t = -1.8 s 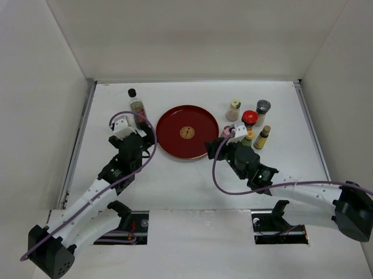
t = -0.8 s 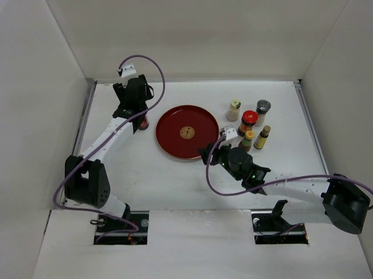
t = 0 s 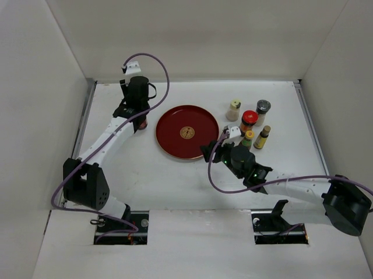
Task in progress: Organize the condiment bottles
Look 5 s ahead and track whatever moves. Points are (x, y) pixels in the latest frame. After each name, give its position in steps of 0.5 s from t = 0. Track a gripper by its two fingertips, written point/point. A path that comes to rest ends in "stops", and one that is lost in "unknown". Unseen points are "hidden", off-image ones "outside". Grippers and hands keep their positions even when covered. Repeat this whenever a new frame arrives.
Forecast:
tall black-capped glass bottle: (138, 111) (166, 105) (169, 107) (173, 109) stops
pink-capped spice shaker: (226, 137) (226, 137) (226, 137) (226, 137) (226, 137) (226, 137) (226, 137) (226, 137) hidden (192, 114) (192, 115)
robot's left gripper: (131, 92)/(138, 90) (159, 80)/(166, 79) (167, 87)/(174, 87) (168, 90)/(174, 89) (157, 91)/(178, 88) (142, 109)/(160, 104) (139, 147)/(150, 142) (142, 145)/(155, 140) stops
robot's right gripper: (200, 146)/(211, 142) (202, 143)/(214, 140) (204, 143)/(216, 140) (204, 143)/(216, 140) (203, 143)/(218, 139) (214, 128)/(221, 127) (221, 126)/(238, 125) (219, 129)/(235, 129) (220, 126)/(231, 125) (193, 100)/(203, 99) (186, 109)/(201, 107)

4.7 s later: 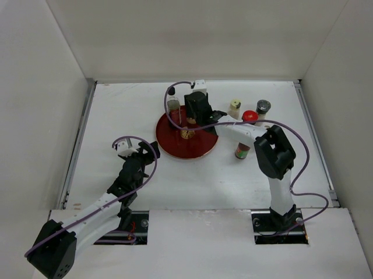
green-label sauce bottle with yellow cap: (245, 145) (245, 145) (245, 145) (245, 145) (242, 143) (223, 134) (178, 130) (173, 132) stops
robot's left gripper: (142, 147)/(155, 141) (143, 147)/(156, 142) (143, 146)/(156, 141) (144, 147)/(157, 142) (144, 147)/(157, 142) (138, 146)/(151, 140) (128, 148)/(141, 138) (129, 150)/(142, 140) stops
robot's right gripper: (189, 107)/(199, 106) (189, 107)/(204, 106) (229, 104)/(249, 107) (243, 130)/(260, 133) (243, 129)/(250, 130) (218, 114)/(226, 113) (169, 118)/(176, 115) (162, 118)/(173, 114) (172, 119)/(190, 114) (240, 108)/(261, 112) (240, 111)/(260, 113)

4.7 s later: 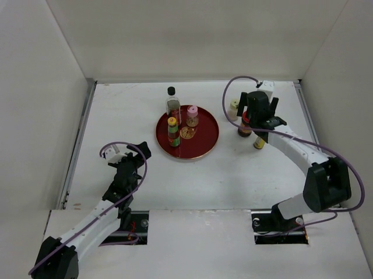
red-lidded dark jar: (247, 123) (247, 123) (246, 123) (236, 119) (206, 123) (190, 128) stops
cream-capped powder shaker: (234, 110) (234, 110) (234, 110) hidden (234, 110) (234, 110) (234, 110) (234, 110) (230, 108) (219, 111) (206, 119)
robot's right gripper: (244, 108)/(264, 111) (240, 114)/(259, 116) (240, 116)/(255, 117) (236, 112)/(251, 112) (191, 118)/(205, 114) (182, 121)/(199, 116) (216, 98)/(235, 99) (230, 100)/(244, 102) (230, 101)/(240, 103) (207, 101)/(217, 101) (201, 113)/(214, 112)

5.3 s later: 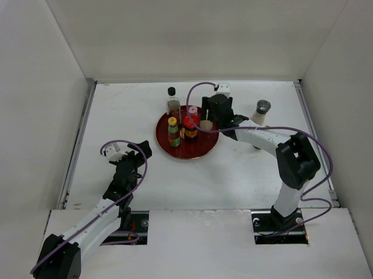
grey-topped salt grinder: (261, 113) hidden (257, 111) (247, 107) (222, 124) (210, 131) (206, 135) stops
small yellow-label bottle: (262, 138) (262, 138) (262, 138) (262, 138) (262, 138) (262, 138) (262, 138) hidden hidden hidden (248, 138)
robot's right gripper: (205, 110)/(220, 110) (256, 93)/(275, 100) (256, 102)/(273, 107) (251, 100)/(264, 103) (217, 111)/(231, 111) (202, 125)/(215, 123) (198, 126)/(216, 124) (243, 107)/(263, 112) (259, 121)/(275, 127) (263, 128)/(269, 130) (249, 129)/(256, 130)

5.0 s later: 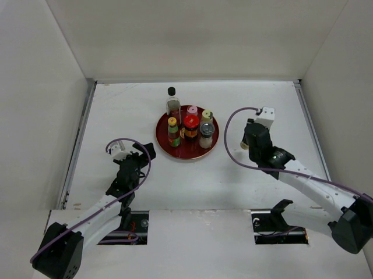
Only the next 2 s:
small yellow-label bottle: (248, 138) (197, 148) (187, 141) hidden (188, 142)
robot's right gripper: (248, 129)/(256, 130) (189, 135)/(196, 132) (182, 135)/(188, 133) (177, 137)/(196, 130) (198, 124)/(220, 120)

